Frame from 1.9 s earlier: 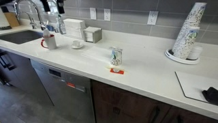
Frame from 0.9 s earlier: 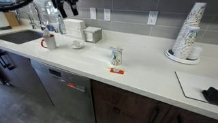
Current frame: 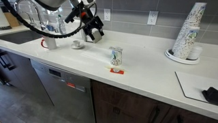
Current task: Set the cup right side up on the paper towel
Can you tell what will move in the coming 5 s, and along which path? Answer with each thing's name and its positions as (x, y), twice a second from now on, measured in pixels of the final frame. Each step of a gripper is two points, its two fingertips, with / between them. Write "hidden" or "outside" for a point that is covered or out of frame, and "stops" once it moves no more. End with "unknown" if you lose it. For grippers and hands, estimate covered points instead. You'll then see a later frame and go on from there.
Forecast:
small white packet: (116, 49) (116, 49) (116, 49) (116, 49) (116, 48) (114, 47) (103, 42) (91, 37) (84, 35) (82, 36) (83, 42)
gripper: (103, 35)/(95, 40) (110, 40)/(102, 43) (114, 44)/(106, 48) (114, 48)/(111, 49) (114, 47)/(114, 47) (115, 43)/(115, 43) (109, 29)/(109, 29) (88, 28)/(88, 28) (84, 29)/(84, 29) (82, 31)/(82, 31) (83, 38)/(83, 38)

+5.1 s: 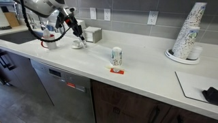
small white packet: (84, 43) (87, 48) (87, 51) stops
gripper: (84, 40)/(84, 40) (88, 45)/(87, 45) (89, 45)/(87, 46) (89, 35)/(84, 37) (94, 34)/(85, 35) (97, 30)/(89, 32) (97, 31)/(89, 33) (107, 35)/(98, 34) (116, 44)/(107, 40) (116, 48)/(109, 45) (116, 48)/(109, 46)

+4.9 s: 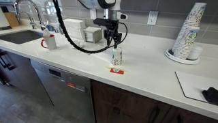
patterned paper cup: (116, 57) (116, 56) (117, 53) (119, 42) (113, 38) (110, 43) (109, 47) (108, 49) (107, 49) (105, 51) (104, 51)
gripper: (116, 48)/(109, 46) (114, 48)/(112, 47) (114, 46)/(113, 46) (113, 35)/(113, 35) (107, 33)/(107, 33) (105, 40)/(105, 40) (104, 43)/(104, 44) (104, 43)/(102, 45) (102, 42)/(97, 46) (100, 42)/(93, 43) (104, 41)/(96, 40)

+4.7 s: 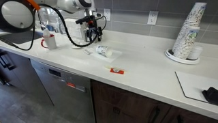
patterned paper cup: (104, 51) (104, 51) (103, 51) (103, 50) (103, 50) (104, 49) (108, 44) (112, 39) (113, 41) (114, 43) (113, 45)
small white packet: (88, 52) (88, 52) (88, 52) (88, 52) (88, 52) (89, 53) (95, 54) stops
white paper towel: (103, 54) (103, 54) (103, 54) (103, 54) (104, 54) (105, 54) (111, 56) stops
gripper: (100, 42)/(92, 42) (108, 41)/(99, 39) (111, 44)/(101, 40) (110, 49)/(101, 43) (108, 50)/(101, 44) (106, 47)/(104, 45) (106, 41)/(106, 41) (109, 35)/(108, 35) (110, 36)/(110, 36) (111, 41)/(110, 41) (110, 43)/(110, 43)

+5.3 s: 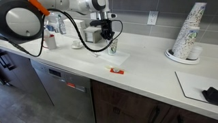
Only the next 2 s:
gripper: (110, 44)/(109, 44) (111, 44)/(109, 44) (115, 37)/(107, 36) (117, 27)/(107, 27) (119, 20)/(108, 22)

